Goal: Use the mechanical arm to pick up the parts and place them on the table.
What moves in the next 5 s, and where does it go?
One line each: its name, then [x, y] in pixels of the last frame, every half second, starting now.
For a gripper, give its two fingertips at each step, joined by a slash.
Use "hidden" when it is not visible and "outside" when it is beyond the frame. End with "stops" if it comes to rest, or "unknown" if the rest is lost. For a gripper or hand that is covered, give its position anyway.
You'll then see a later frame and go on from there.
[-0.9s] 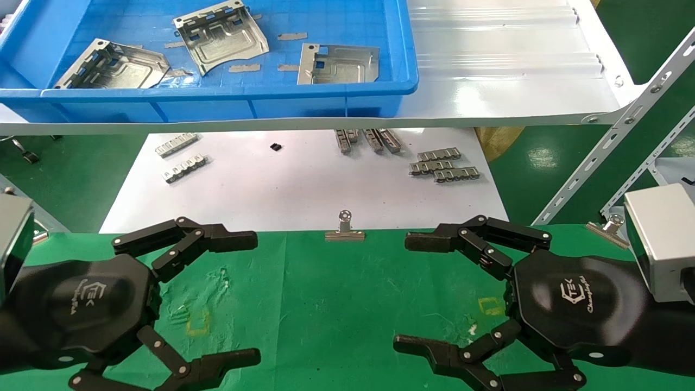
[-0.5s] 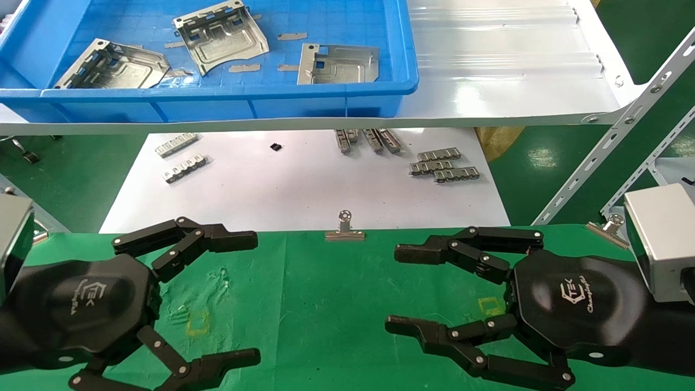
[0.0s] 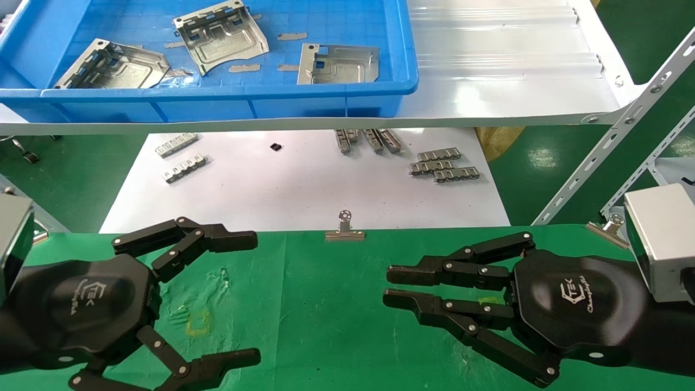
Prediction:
silver metal bracket: [220, 36] [220, 36] [220, 36] [219, 35] [215, 33] [218, 20] [222, 5] [229, 30] [224, 166] [212, 278] [203, 320]
robot's left gripper: [247, 326]/[243, 234] [242, 83]/[214, 28] [235, 11]/outside [236, 28]/outside [221, 13]/outside [213, 4]/outside outside outside [263, 92]/[262, 86] [233, 257]/[234, 254] [221, 296]/[222, 293]
robot's right gripper: [387, 304]/[389, 274] [386, 292]/[387, 285] [386, 292]/[387, 285] [387, 305]/[389, 273] [393, 330]/[398, 254] [403, 350]/[409, 241] stops

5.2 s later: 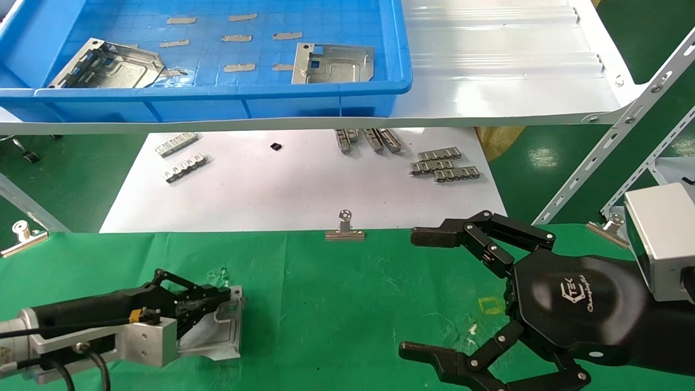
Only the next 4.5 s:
robot's left gripper: [217, 294]/[217, 291] [210, 297]/[211, 294] [211, 308]/[212, 302] [223, 305]/[219, 279] [225, 312]/[214, 262] [234, 316]/[223, 251] [242, 322]/[233, 247] [246, 336]/[241, 250] [245, 357]/[245, 258] [246, 358]/[245, 260]

